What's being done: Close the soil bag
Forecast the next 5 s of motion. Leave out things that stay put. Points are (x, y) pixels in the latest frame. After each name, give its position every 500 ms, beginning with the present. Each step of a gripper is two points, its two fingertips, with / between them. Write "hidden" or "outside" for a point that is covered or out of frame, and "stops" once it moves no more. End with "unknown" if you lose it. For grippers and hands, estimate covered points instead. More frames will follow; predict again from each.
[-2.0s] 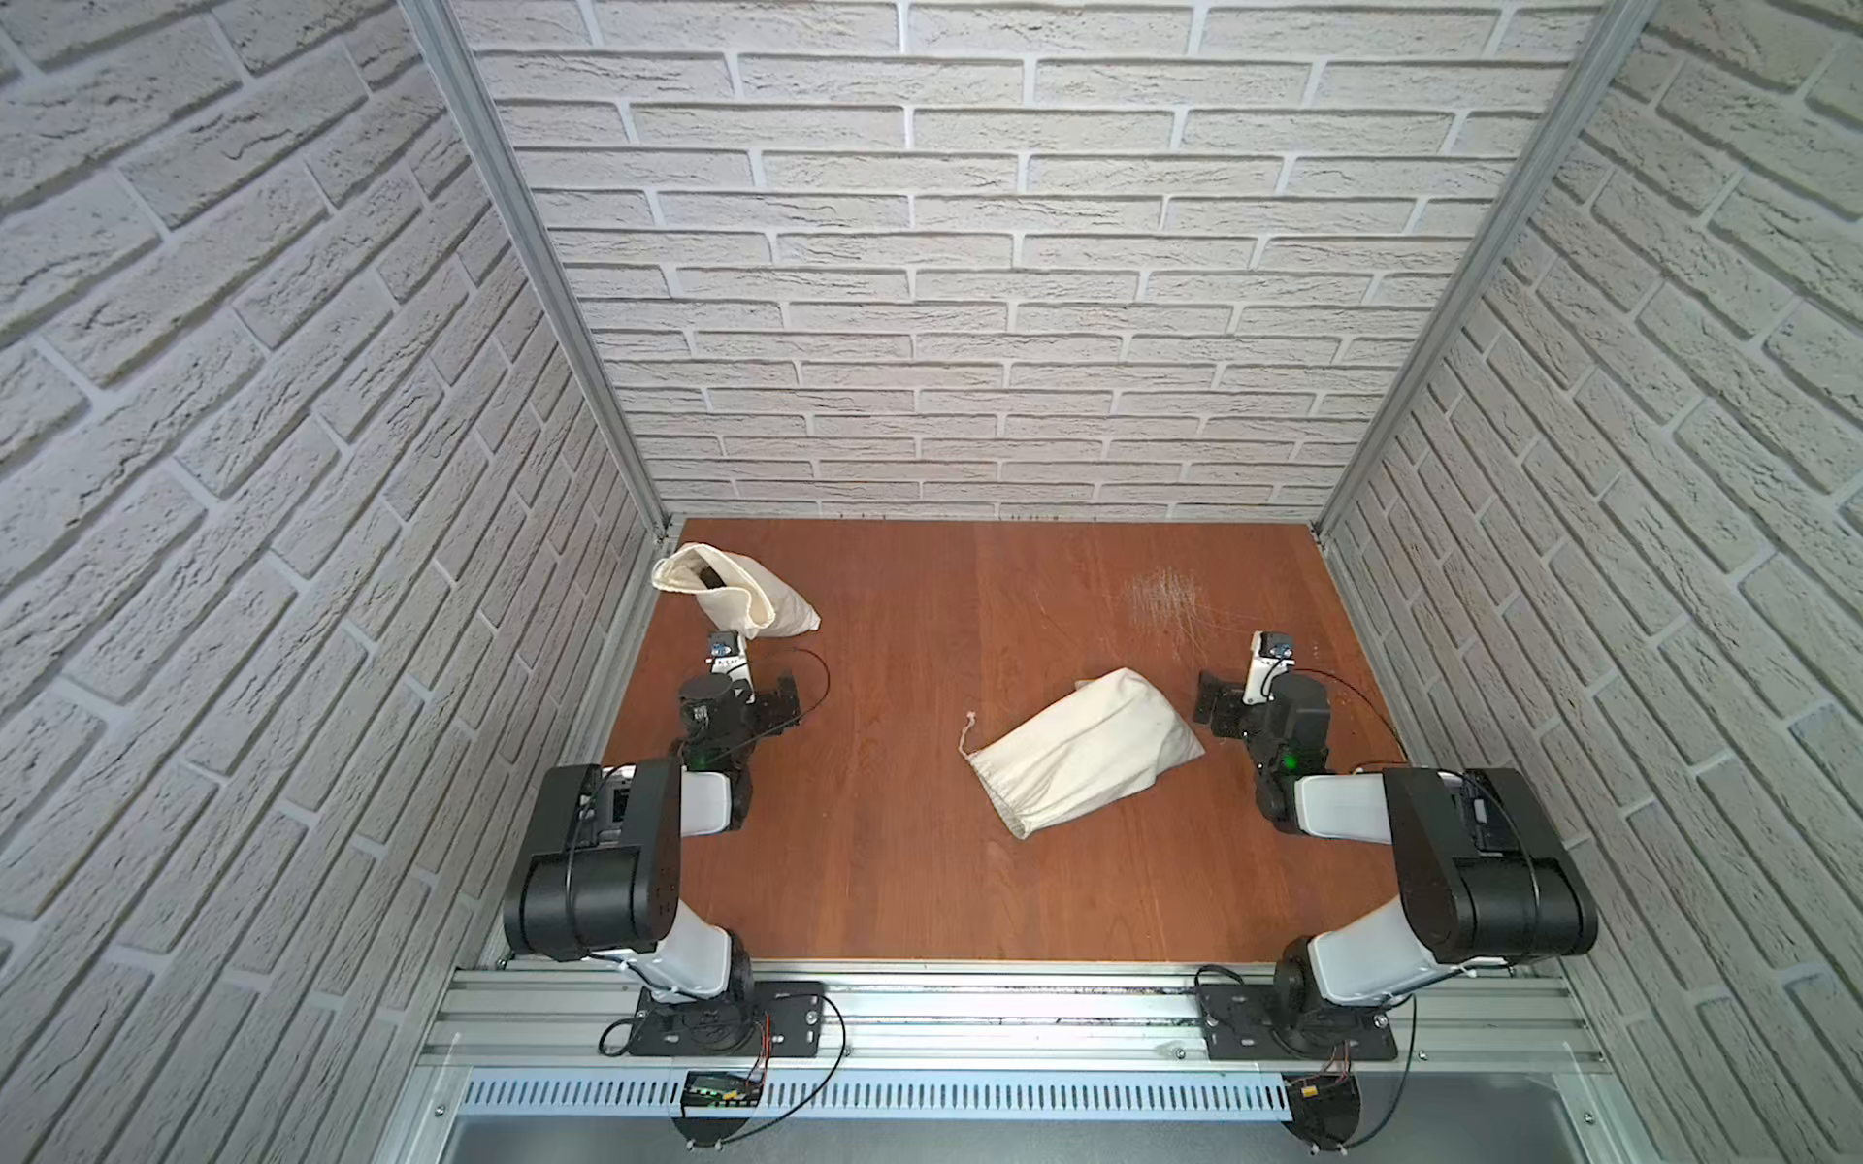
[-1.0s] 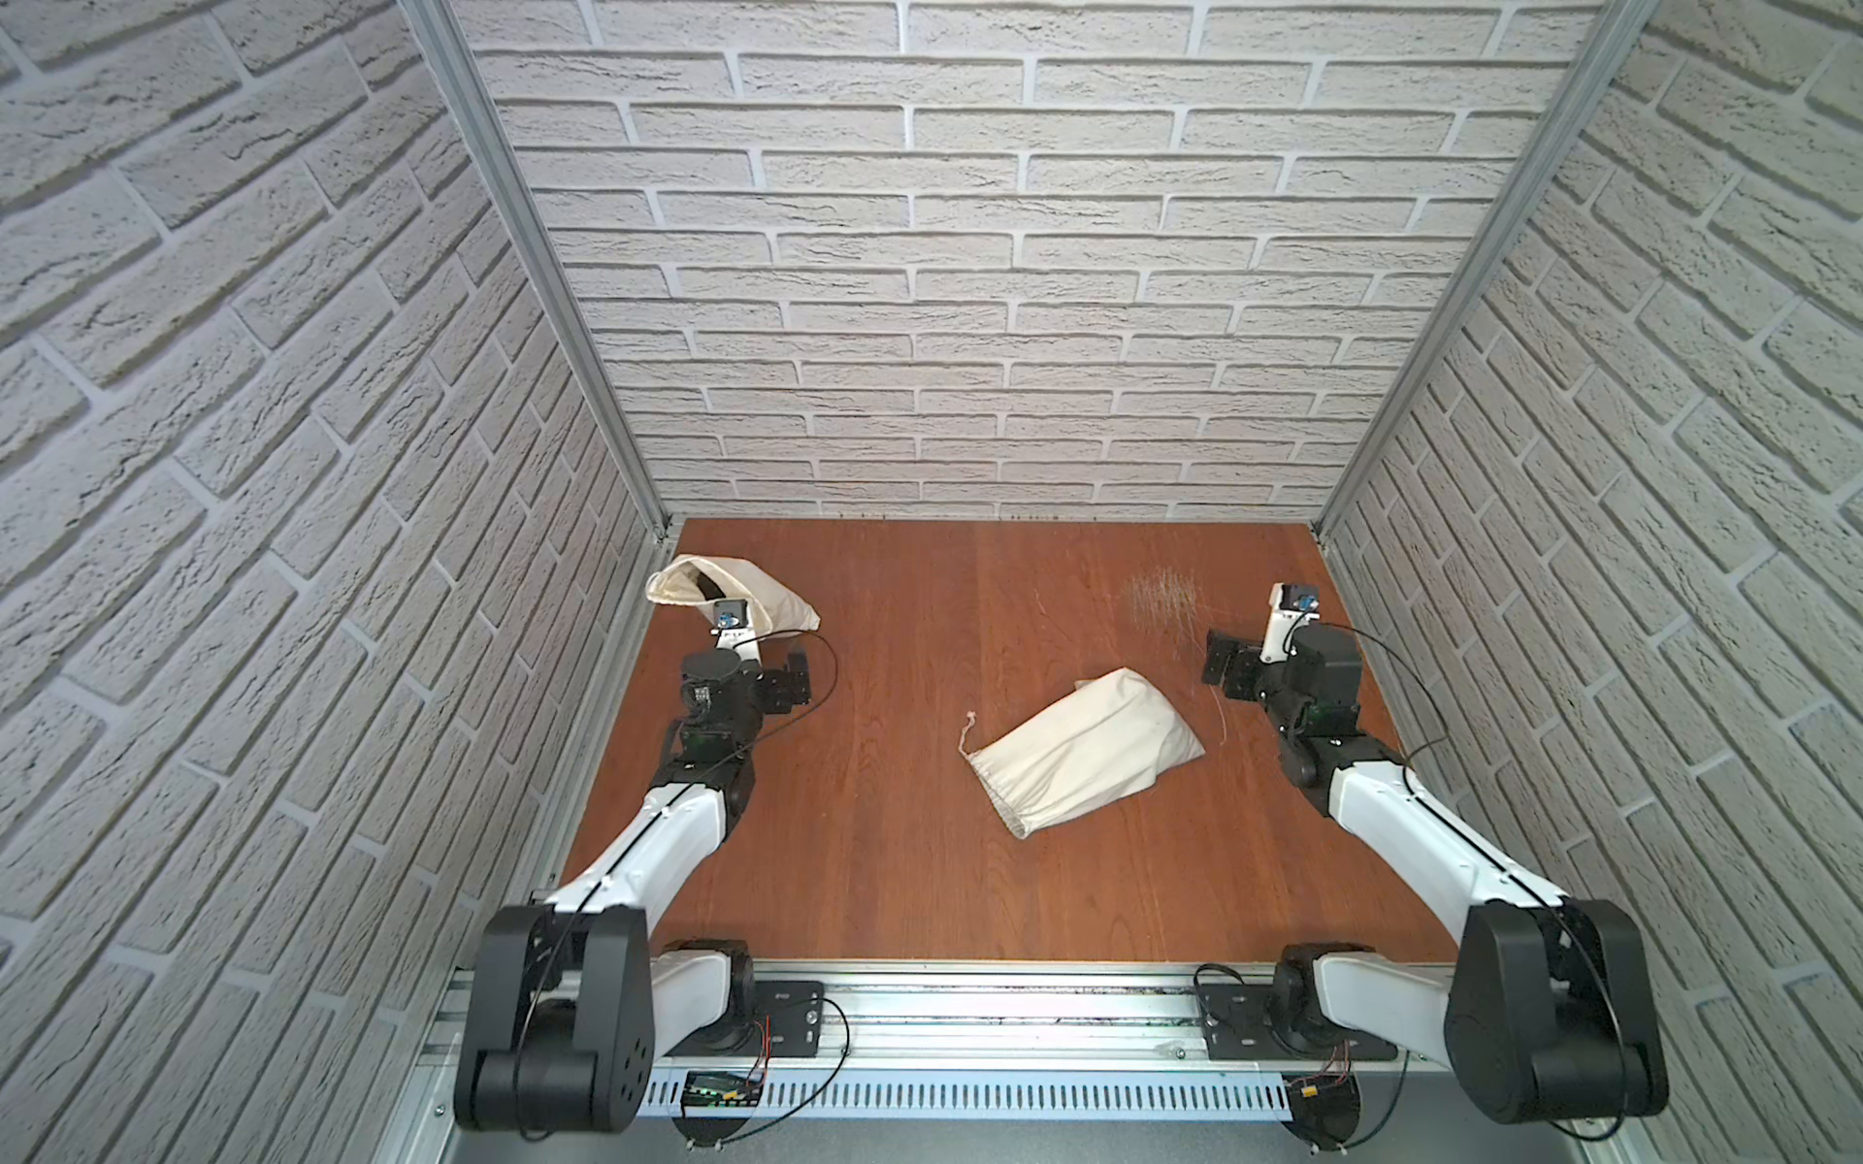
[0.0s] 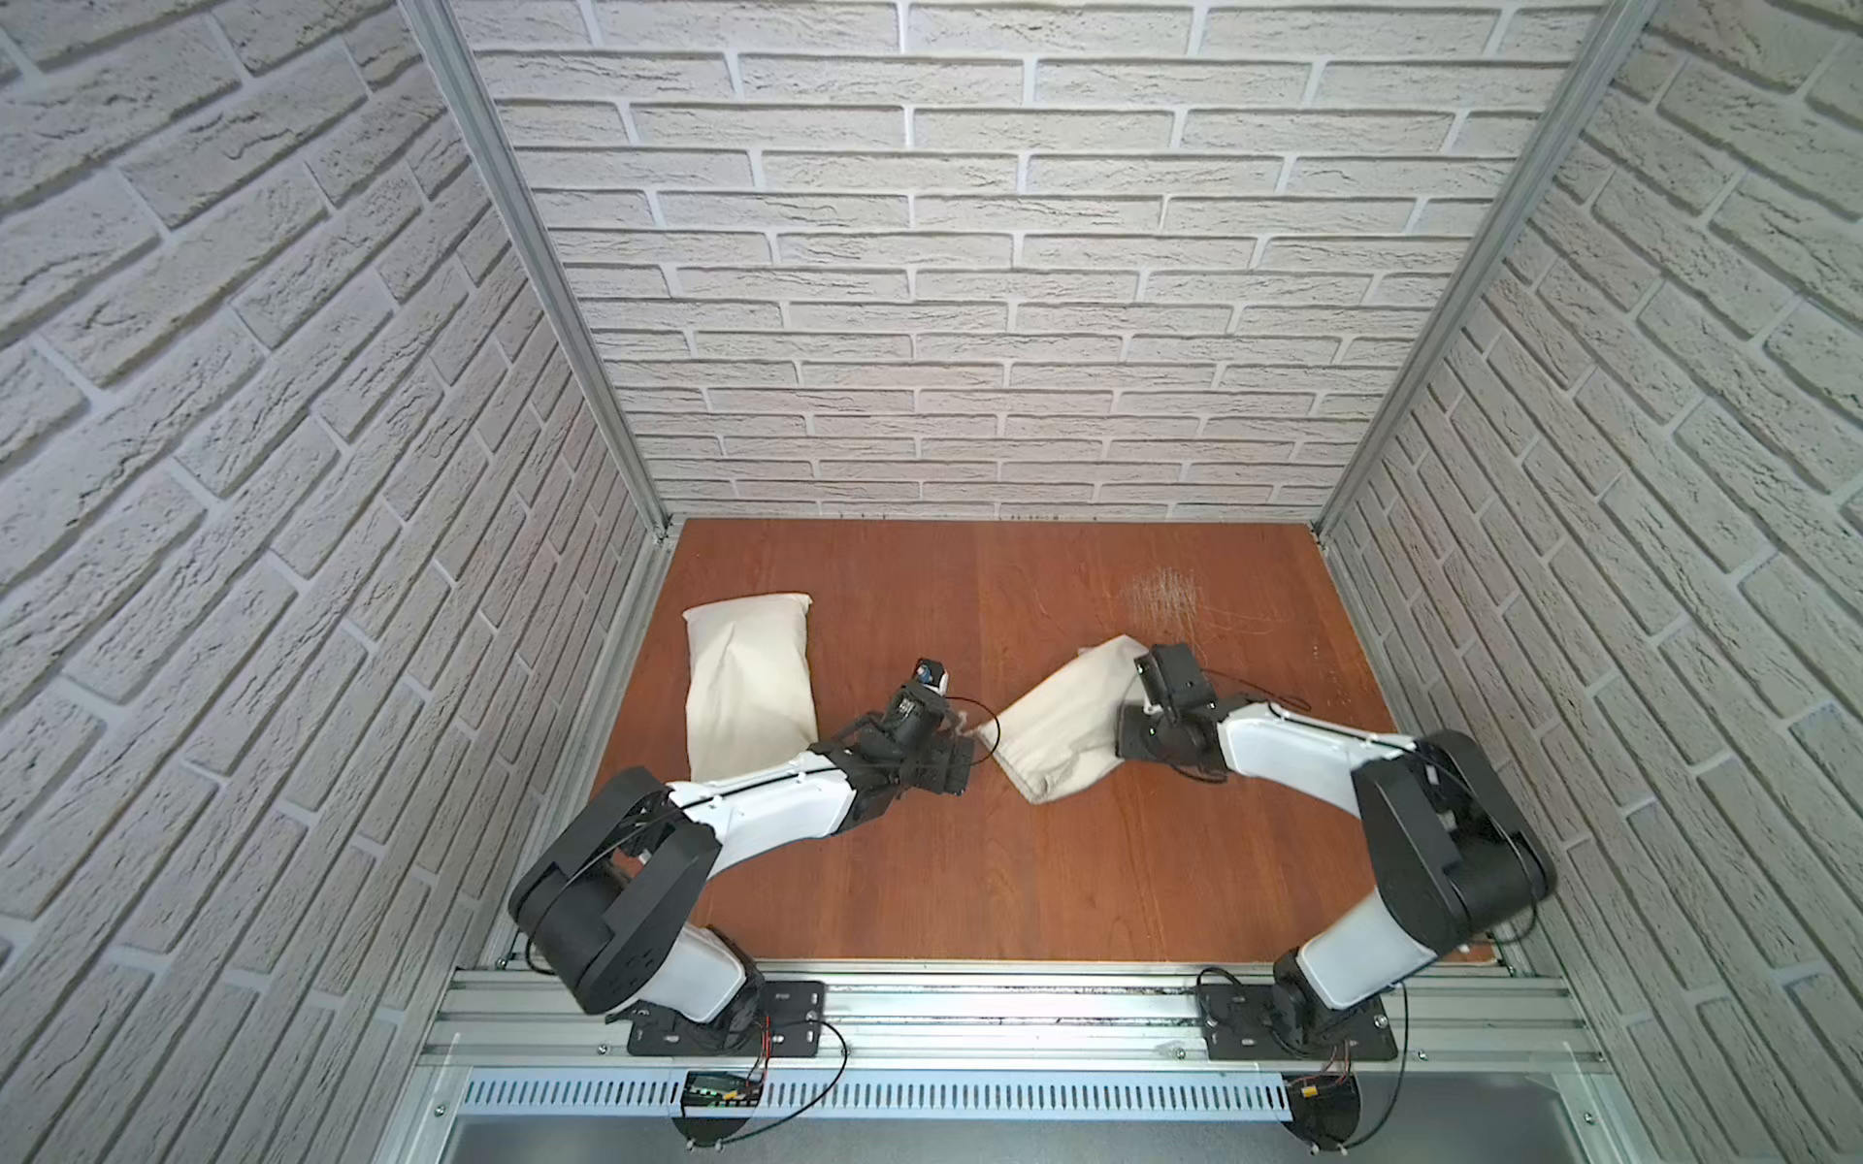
beige drawstring soil bag: (1071, 719) (1080, 672) (1089, 672) (1103, 683) (1109, 687) (1109, 687) (1113, 674) (1115, 664) stops
left gripper: (972, 745)/(964, 777) (969, 716)/(961, 748) (964, 681)/(958, 713) (997, 723)/(985, 748) (1022, 744)/(1010, 764) (1019, 733)/(1010, 745) (1023, 700)/(1016, 710) (1016, 683)/(1012, 692) (978, 640)/(975, 649) (963, 616)/(963, 625) (956, 616)/(956, 624)
right gripper: (1121, 716)/(1118, 751) (1124, 693)/(1124, 730) (1007, 710)/(1025, 754) (1078, 743)/(1085, 772) (1106, 757)/(1109, 780) (1106, 757)/(1109, 780) (1073, 730)/(1080, 749) (1044, 705)/(1051, 722) (1083, 684)/(1089, 701) (1032, 672)/(1047, 699) (984, 655)/(1002, 682)

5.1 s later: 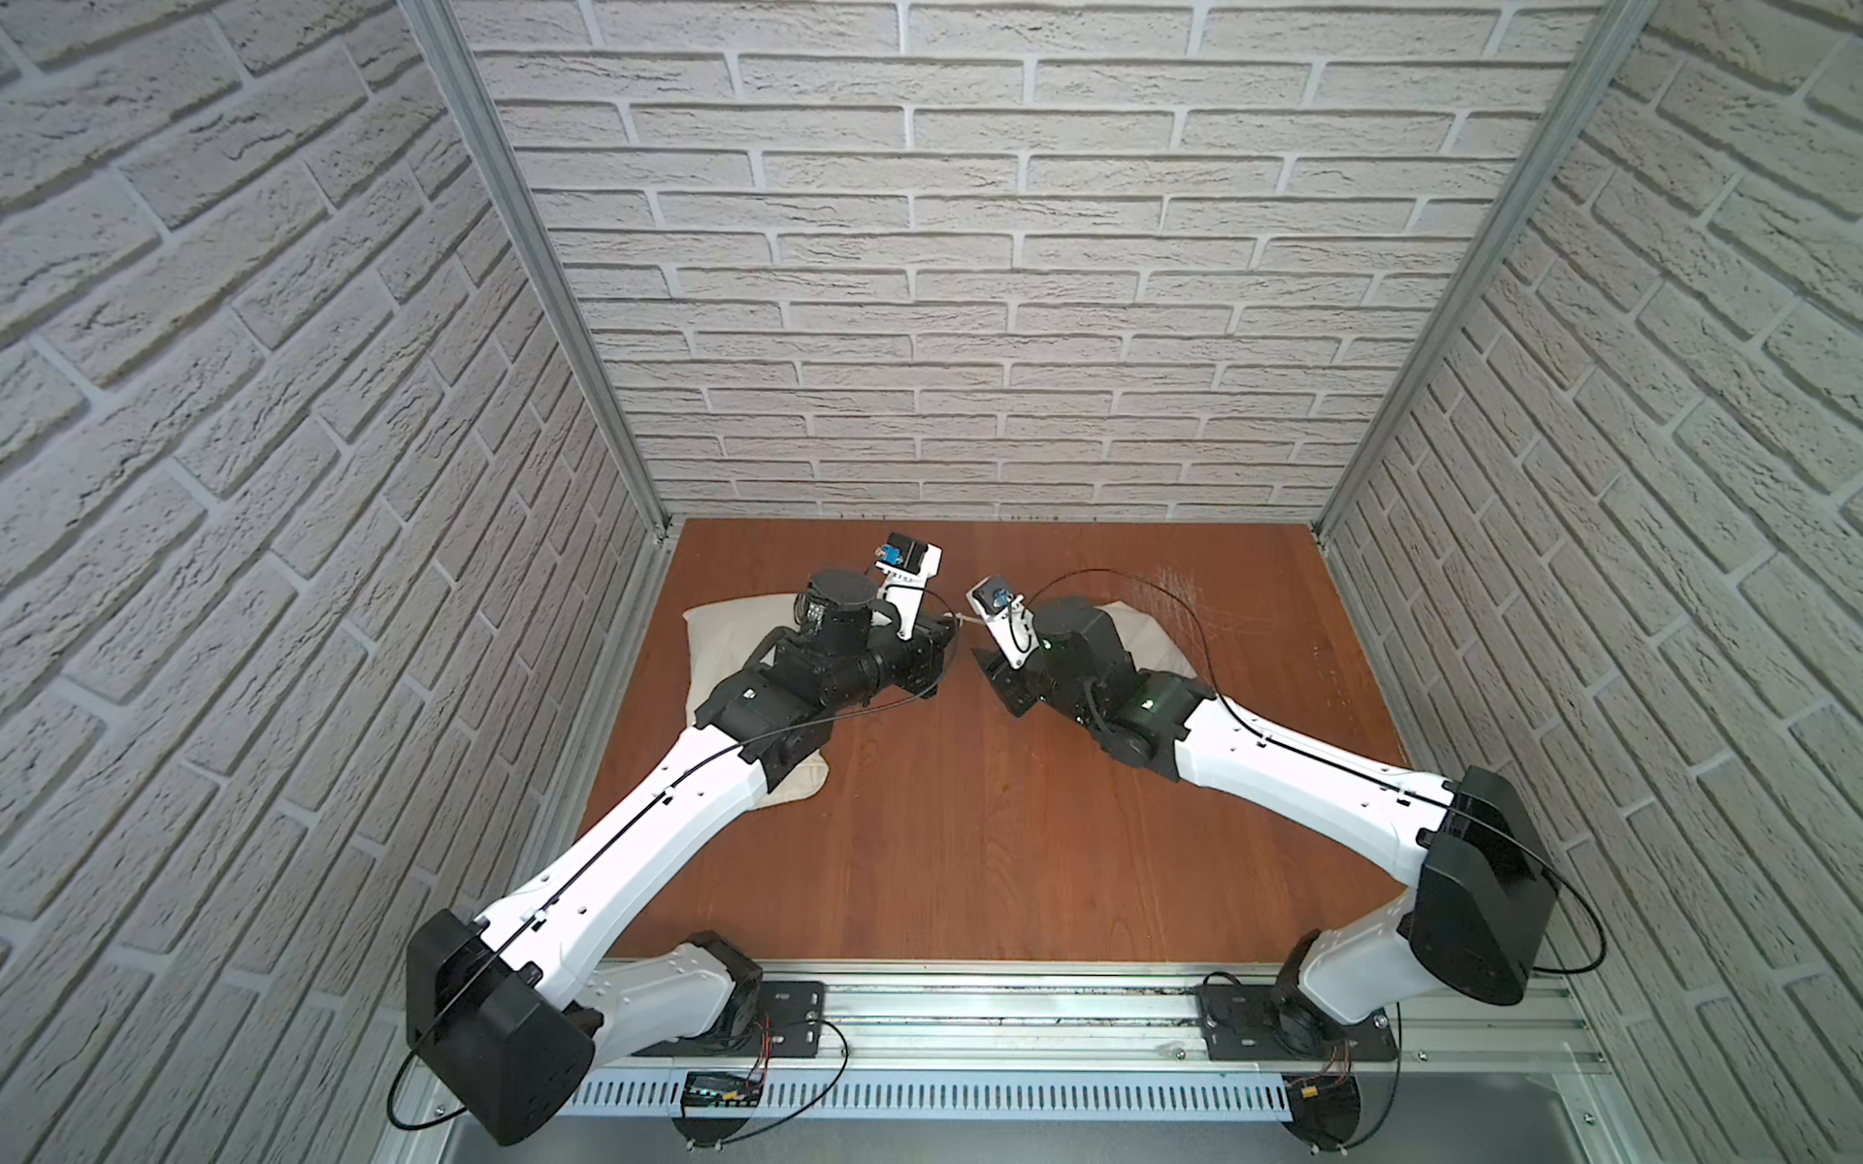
beige drawstring soil bag: (1121, 652) (1118, 652) (1103, 653) (1103, 648) (1143, 641) (1147, 677) (1149, 698) (1148, 694) (1156, 696) (1165, 719) (1167, 725)
left gripper: (955, 617)/(955, 626) (955, 617)/(955, 626) (927, 598)/(927, 607) (906, 560)/(906, 569) (899, 577)/(899, 586) (937, 578)/(937, 587) (947, 574)/(947, 583) (944, 582)/(943, 591) (983, 617)/(980, 626) (951, 656)/(948, 680) (851, 696)/(843, 728)
right gripper: (975, 652)/(993, 678) (984, 640)/(993, 661) (1049, 606)/(1052, 618) (1113, 569)/(1117, 584) (1148, 618)/(1155, 641) (1134, 645)/(1146, 675) (1022, 628)/(1043, 656) (1029, 620)/(1039, 634) (1115, 612)/(1118, 625) (1170, 664)/(1175, 698) (1173, 678)/(1179, 726)

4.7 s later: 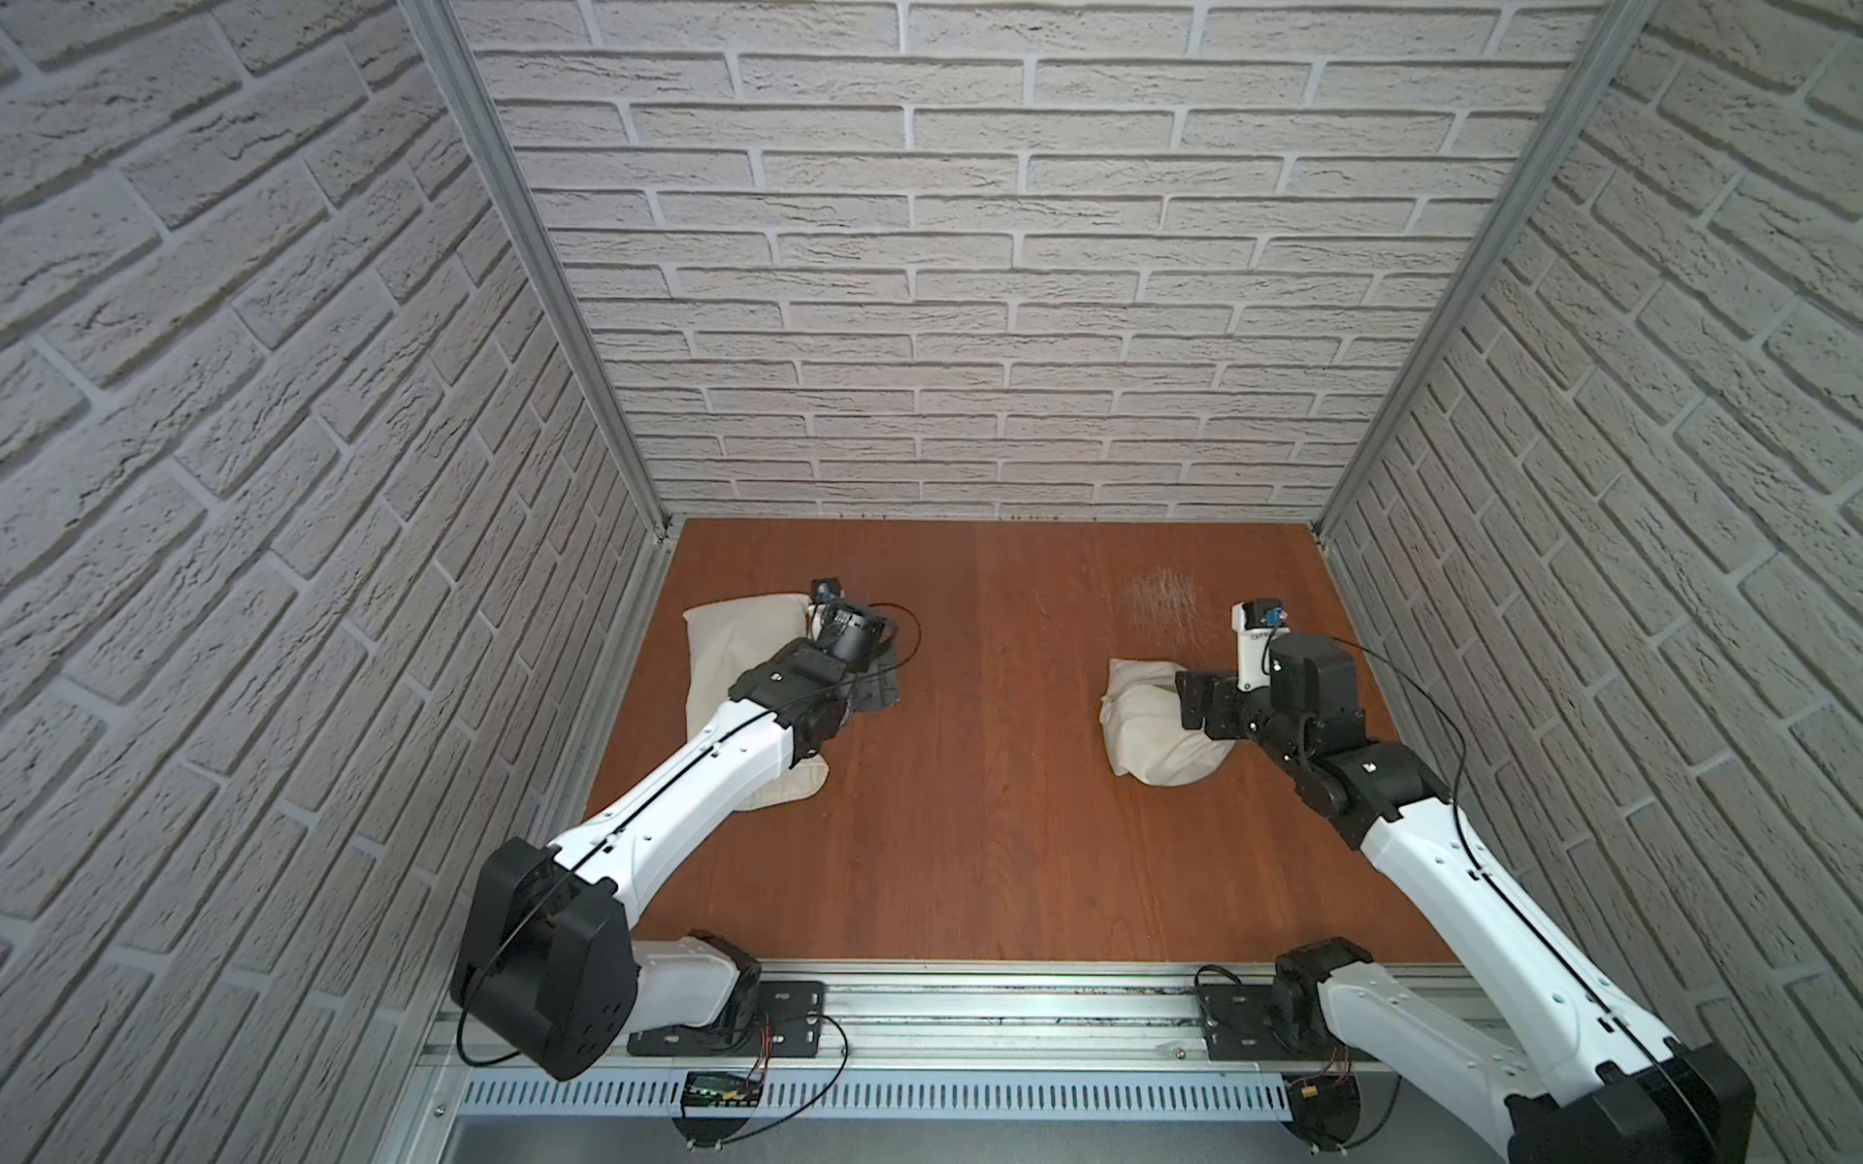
beige drawstring soil bag: (751, 698) (751, 698) (755, 693) (790, 663) (902, 652) (966, 649) (989, 642) (1025, 648) (1061, 654) stops
left gripper: (897, 666)/(894, 701) (821, 717)/(810, 747) (771, 748)/(755, 772) (837, 693)/(829, 705) (948, 626)/(942, 637) (984, 607)/(980, 618) (983, 583)/(979, 596) (1002, 571)/(997, 587) (1021, 558)/(1015, 578) (986, 601)/(979, 629) (979, 616)/(971, 644)
right gripper: (1176, 678)/(1182, 725) (1171, 678)/(1177, 726) (1162, 680)/(1170, 730) (1127, 690)/(1148, 747) (1067, 697)/(1108, 751) (1042, 643)/(1078, 677) (1040, 596)/(1063, 615) (1055, 601)/(1071, 617) (1071, 607)/(1078, 619) (1083, 608)/(1088, 620) (1086, 612)/(1092, 623)

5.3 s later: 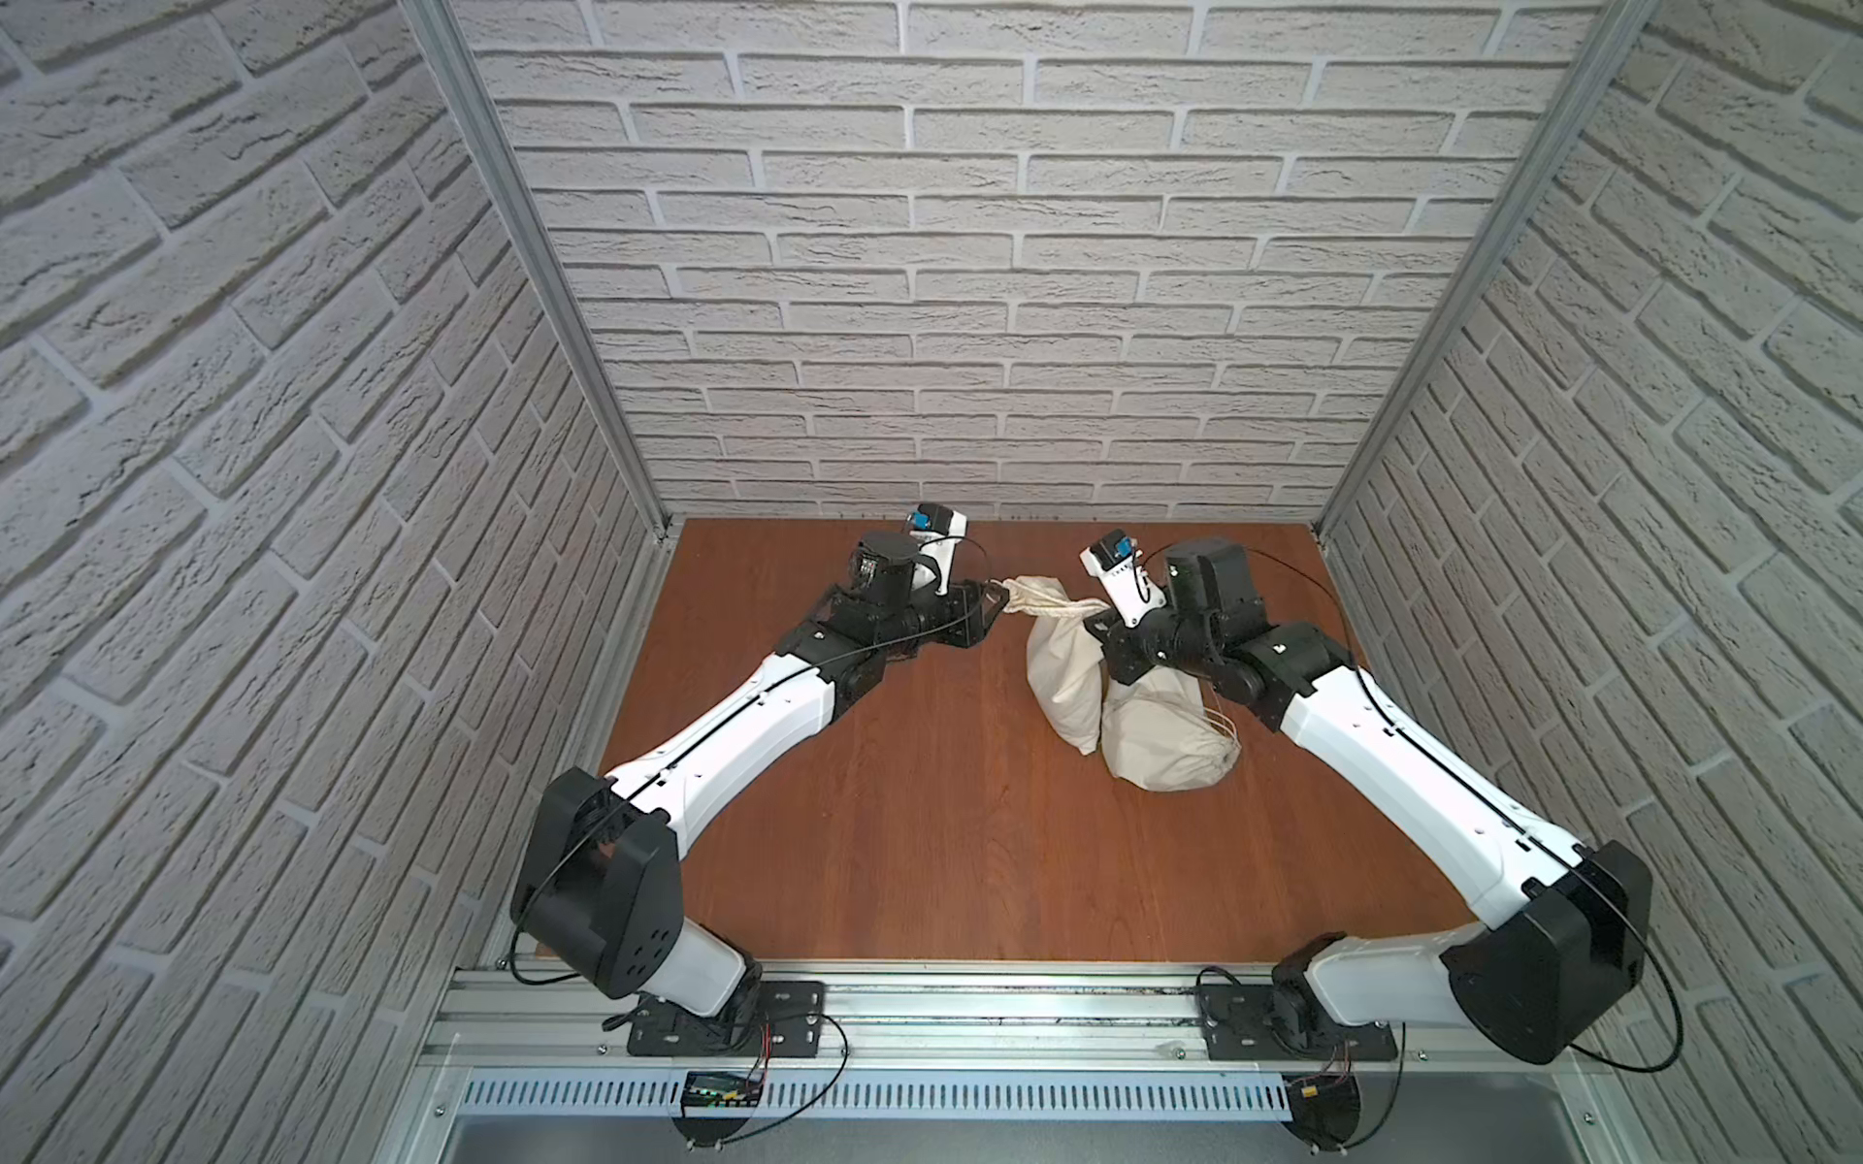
beige drawstring soil bag: (1065, 663) (1065, 663) (1065, 661) (1062, 662) (1057, 665) (1053, 666) (1050, 664) (1025, 663) (1022, 666) (998, 652) (956, 651)
left gripper: (1010, 588)/(1004, 605) (1005, 588)/(1002, 598) (990, 578)/(990, 587) (996, 569)/(995, 578) (1007, 560)/(1005, 569) (1011, 549)/(1008, 557) (985, 528)/(984, 536) (972, 506)/(972, 515) (972, 500)/(972, 509) (923, 483)/(923, 492) (920, 476)/(920, 485)
right gripper: (1083, 617)/(1089, 629) (1085, 617)/(1091, 629) (1102, 624)/(1108, 636) (1075, 617)/(1087, 634) (1036, 605)/(1055, 629) (1006, 598)/(1032, 621) (1014, 602)/(1040, 600) (998, 579)/(1028, 576) (958, 567)/(984, 565) (996, 588)/(1010, 588) (1016, 588)/(1033, 589)

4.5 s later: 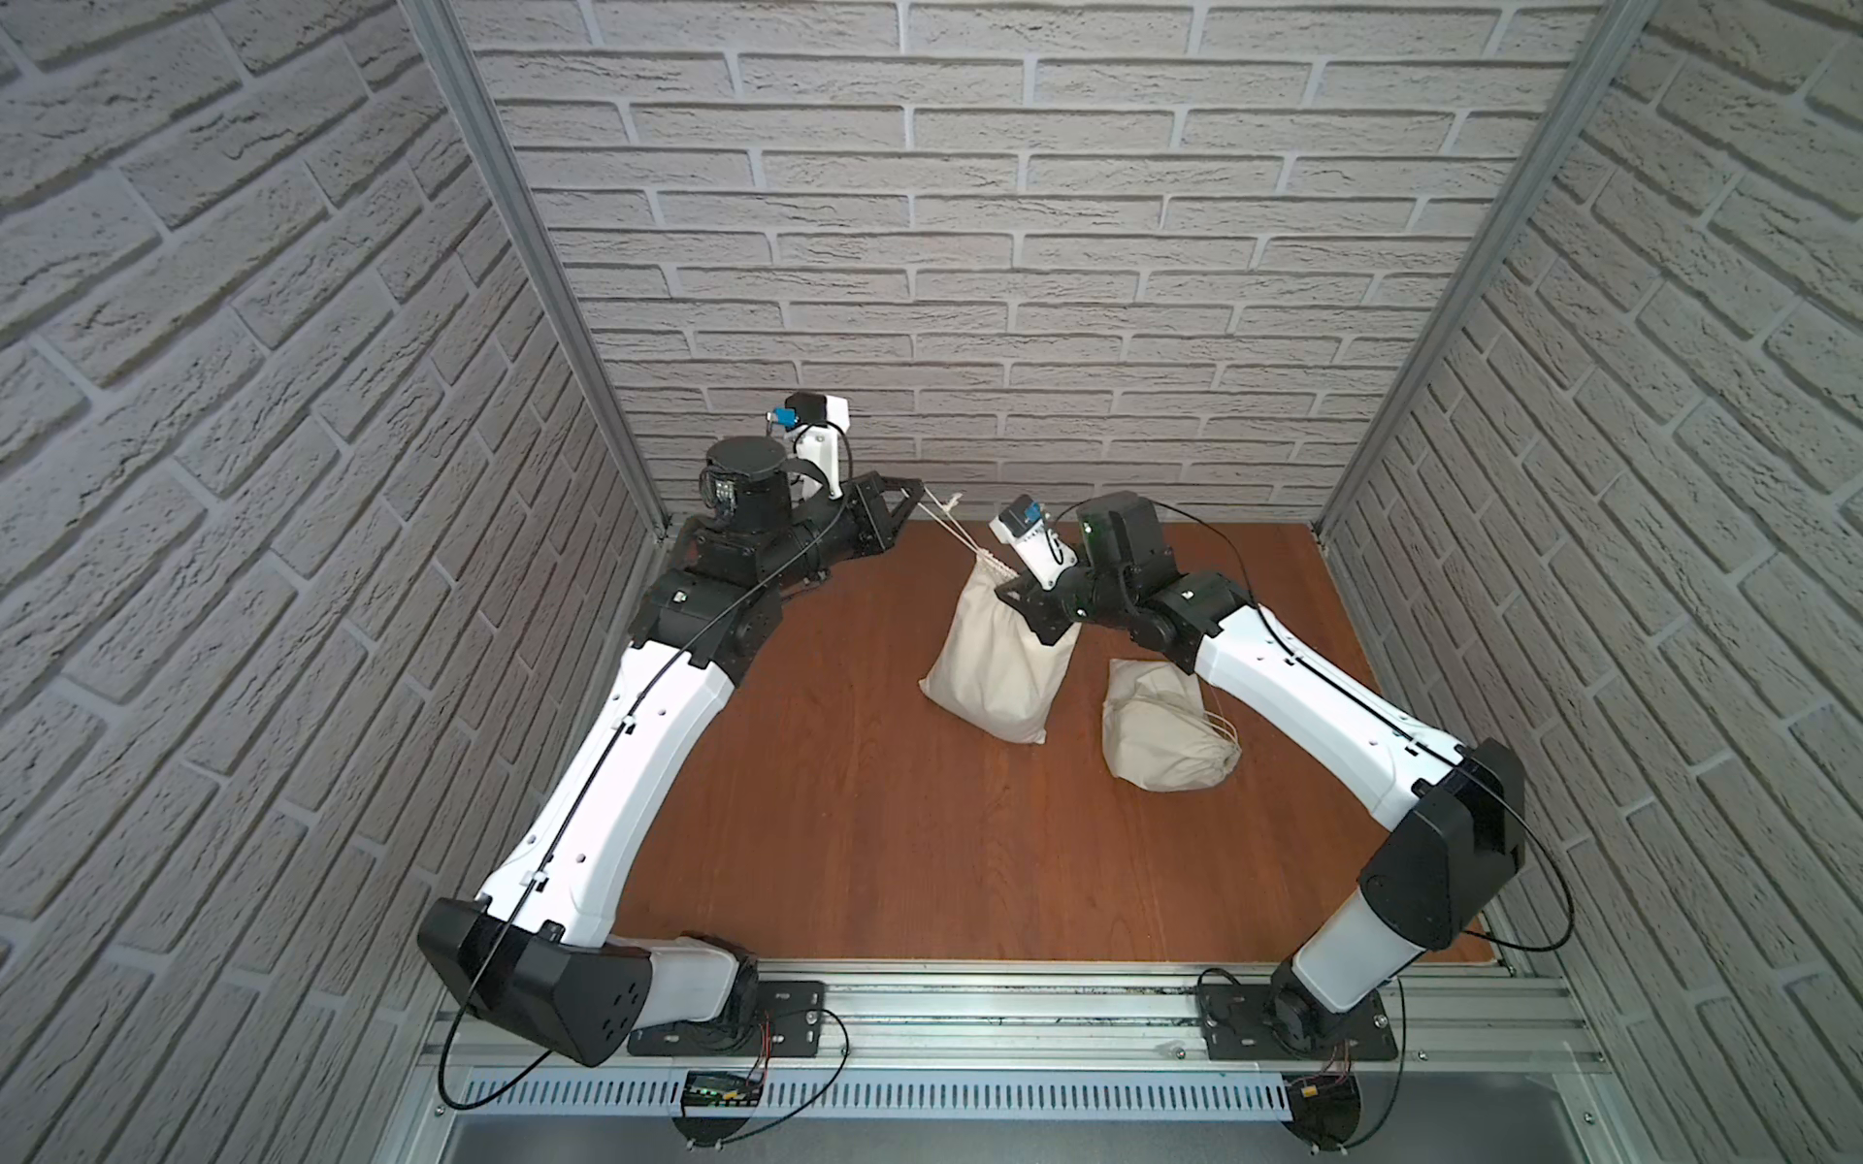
beige drawstring soil bag: (998, 652) (956, 651) (914, 649) (929, 636) (949, 631) (946, 631) (946, 631) (941, 627) (967, 616) (1001, 604) (1019, 573)
left gripper: (923, 483)/(923, 492) (920, 476)/(920, 485) (918, 469)/(918, 477) (987, 450)/(987, 459) (1023, 452)/(1023, 461) (1017, 459)/(1015, 467) (1011, 462)/(1008, 471) (966, 474)/(963, 483) (940, 477)/(938, 486) (922, 477)/(921, 486) (920, 471)/(920, 480)
right gripper: (996, 588)/(1010, 588) (1016, 588)/(1033, 589) (1037, 588)/(1056, 590) (1012, 573)/(1039, 558) (973, 560)/(999, 546) (989, 554)/(1018, 542) (976, 532)/(1003, 523) (944, 522)/(959, 516) (968, 511)/(979, 505) (1007, 499)/(1017, 493) (1057, 495)/(1065, 489)

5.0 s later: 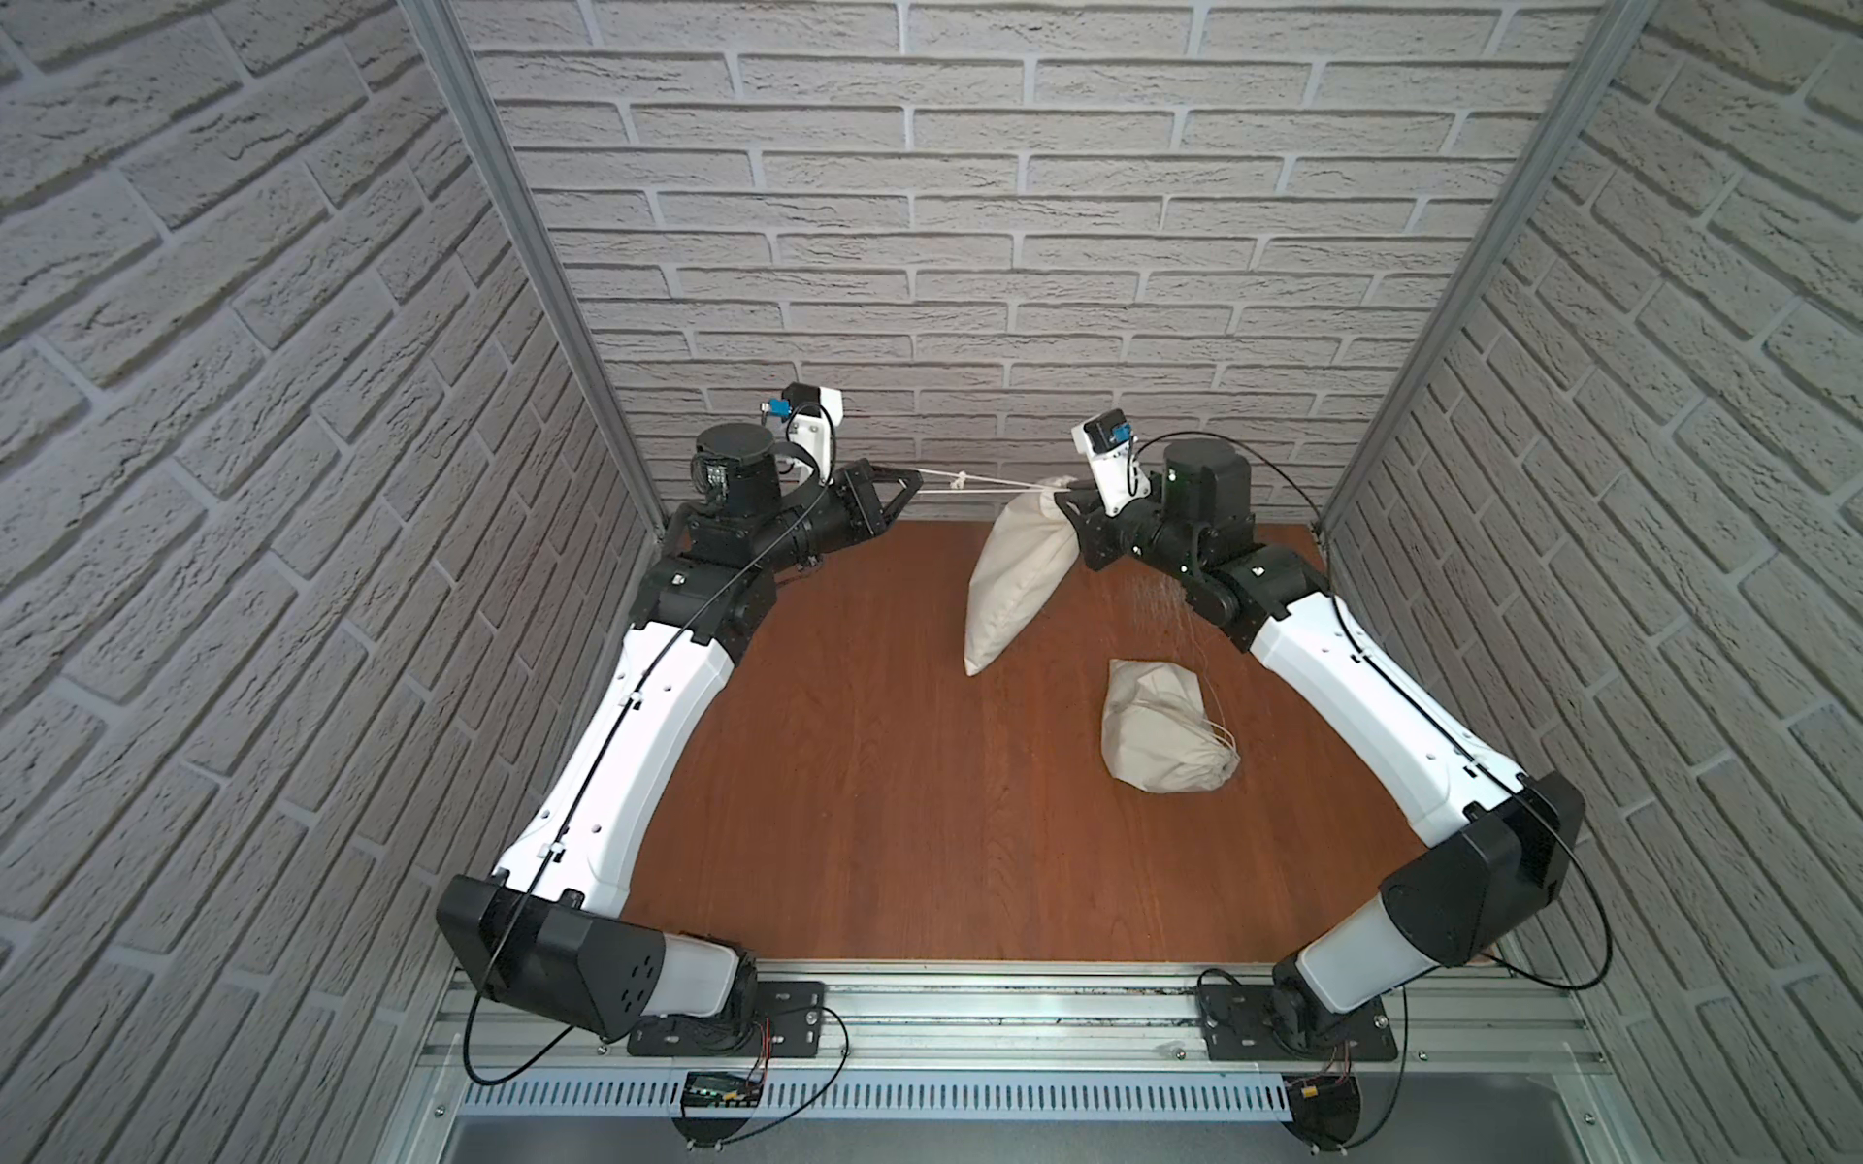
beige drawstring soil bag: (1019, 573) (1047, 591) (1074, 608) (1065, 643) (1046, 650) (1062, 643) stops
left gripper: (920, 471)/(920, 480) (926, 470)/(926, 479) (931, 469)/(931, 477) (924, 541)/(924, 550) (956, 524)/(955, 533) (1058, 457)/(1055, 466) (1079, 457)/(1076, 466) (1100, 457)/(1097, 466) (1059, 530)/(1037, 565) (1093, 542)/(1074, 571) (1109, 549)/(1096, 567)
right gripper: (1057, 495)/(1065, 489) (1062, 502)/(1071, 496) (1068, 509)/(1077, 503) (1051, 565)/(1060, 559) (1060, 565)/(1072, 558) (1082, 561)/(1107, 549) (1075, 531)/(1098, 515) (1068, 501)/(1089, 480) (1078, 486)/(1086, 478) (1092, 492)/(1097, 487) (1105, 503)/(1111, 498)

